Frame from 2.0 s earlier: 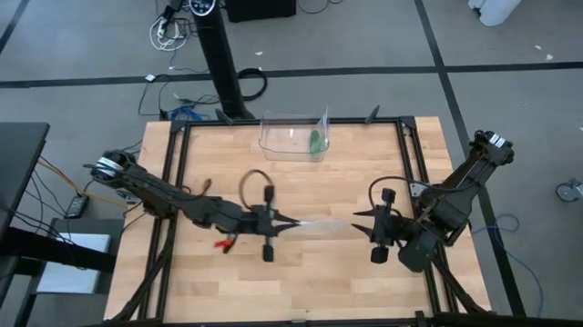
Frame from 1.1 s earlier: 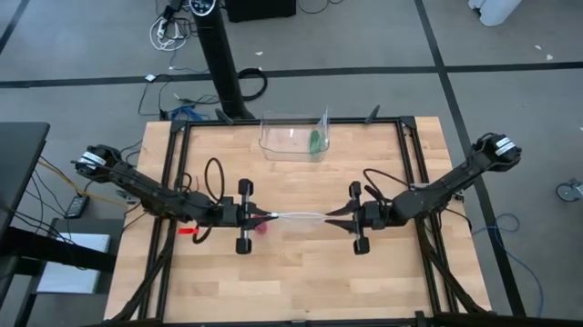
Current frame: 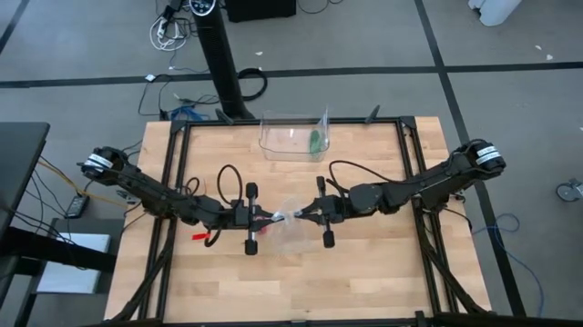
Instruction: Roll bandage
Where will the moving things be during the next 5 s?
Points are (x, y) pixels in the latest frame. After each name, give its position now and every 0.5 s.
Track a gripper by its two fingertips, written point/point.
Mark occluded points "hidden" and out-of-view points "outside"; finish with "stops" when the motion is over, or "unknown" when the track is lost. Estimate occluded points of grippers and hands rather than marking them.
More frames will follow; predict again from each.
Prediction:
clear zip bag: (290, 226) (289, 227) (288, 227) (287, 225) (289, 215) (283, 201) (267, 190) (254, 182) (252, 185) (259, 187) (271, 193)
pink bandage roll: (260, 223) (260, 223) (260, 223) (260, 223) (260, 223) (260, 223) (260, 223) (260, 223) (260, 225) (264, 230) (278, 201)
robot's left gripper: (284, 218)/(284, 218) (285, 216)/(285, 216) (288, 212)/(288, 212) (288, 213)/(288, 213) (275, 211)/(275, 211) (267, 202)/(267, 202) (258, 192)/(258, 192) (250, 188)/(250, 188) (250, 188)/(250, 188) (251, 190)/(251, 190) (258, 197)/(258, 197)
robot's right gripper: (293, 216)/(293, 216) (290, 213)/(290, 213) (290, 212)/(290, 212) (292, 213)/(292, 211) (307, 216)/(307, 206) (322, 214)/(322, 200) (291, 230)/(290, 215) (262, 230)/(261, 211) (257, 231)/(257, 214) (260, 234)/(260, 230) (286, 201)/(287, 197)

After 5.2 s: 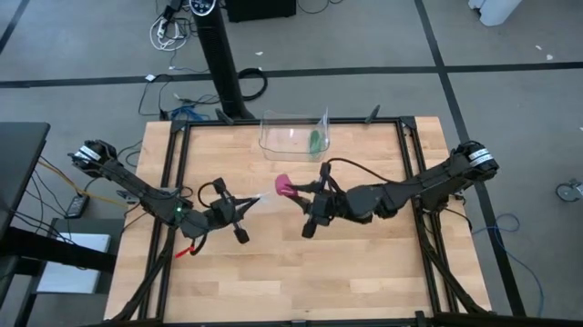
clear zip bag: (274, 196) (271, 195) (261, 195) (254, 194) (255, 193) (255, 195) (254, 197) (258, 202) (260, 190) (264, 185) (265, 184)
pink bandage roll: (284, 185) (284, 191) (284, 198) (285, 201) (284, 197) (281, 197) (279, 199) (282, 214) (280, 197) (280, 187) (283, 185)
robot's right gripper: (284, 193)/(285, 189) (284, 197)/(285, 193) (284, 202)/(284, 198) (285, 209)/(285, 204) (285, 202)/(285, 198) (281, 210)/(280, 206) (283, 208)/(283, 204) (288, 222)/(288, 218) (281, 202)/(281, 198) (284, 193)/(285, 189) (284, 193)/(284, 189)

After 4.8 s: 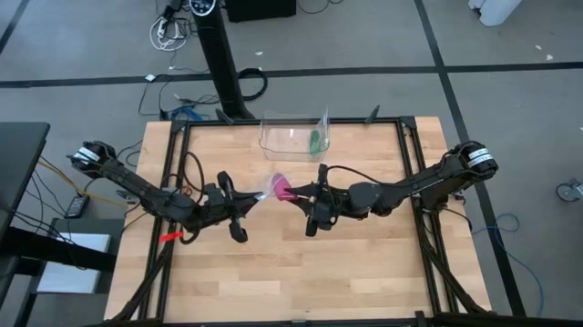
clear zip bag: (267, 186) (263, 183) (263, 185) (266, 187) (267, 188) (267, 189) (269, 198) (266, 206) (270, 205) (280, 214) (280, 219)
pink bandage roll: (281, 187) (283, 182) (282, 183) (280, 186) (276, 189) (271, 192) (271, 197) (269, 205) (275, 203) (281, 214) (281, 220)
robot's left gripper: (263, 195)/(263, 195) (266, 195)/(266, 195) (270, 198)/(270, 198) (274, 196)/(274, 196) (267, 199)/(267, 199) (269, 202)/(269, 202) (269, 204)/(269, 204) (269, 204)/(269, 204) (270, 204)/(270, 204) (272, 207)/(272, 207) (247, 205)/(247, 205)
robot's right gripper: (283, 195)/(284, 191) (284, 185)/(285, 181) (282, 186)/(282, 182) (284, 192)/(284, 184) (286, 193)/(285, 183) (283, 195)/(282, 192) (284, 200)/(284, 197) (278, 207)/(277, 203) (280, 201)/(279, 197) (306, 207)/(303, 189) (320, 207)/(317, 189)

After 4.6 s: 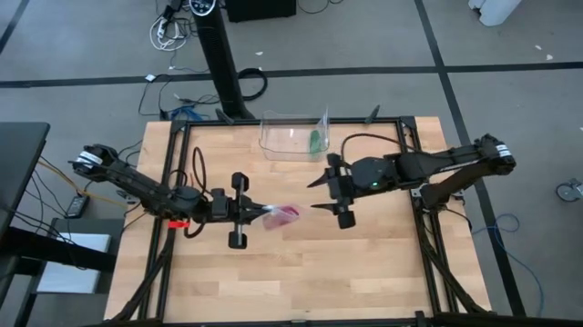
clear zip bag: (282, 216) (280, 220) (277, 223) (274, 226) (280, 221) (283, 219) (287, 219) (293, 222) stops
pink bandage roll: (282, 217) (281, 221) (280, 225) (279, 229) (282, 224) (284, 220) (288, 220) (294, 224) stops
robot's left gripper: (272, 208)/(272, 208) (247, 208)/(247, 208) (256, 220)/(256, 220) (257, 219)/(257, 219) (265, 210)/(265, 210) (279, 209)/(279, 209) (284, 211)/(284, 211) stops
robot's right gripper: (311, 206)/(308, 188) (320, 206)/(317, 189) (303, 216)/(300, 203) (300, 210)/(300, 209) (307, 207)/(307, 200) (290, 213)/(289, 204) (281, 211)/(280, 203) (286, 211)/(285, 208) (291, 215)/(290, 208) (289, 210)/(289, 206) (289, 210)/(288, 201)

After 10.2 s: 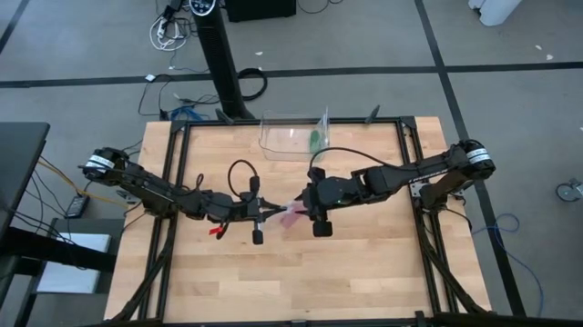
robot's right gripper: (297, 212)/(296, 201) (293, 215)/(291, 204) (291, 213)/(291, 210) (294, 213)/(294, 211) (299, 213)/(298, 212) (303, 214)/(302, 212) (308, 214)/(307, 213) (312, 214)/(312, 213) (315, 214)/(314, 212) (316, 215)/(315, 204) (305, 216)/(304, 210)

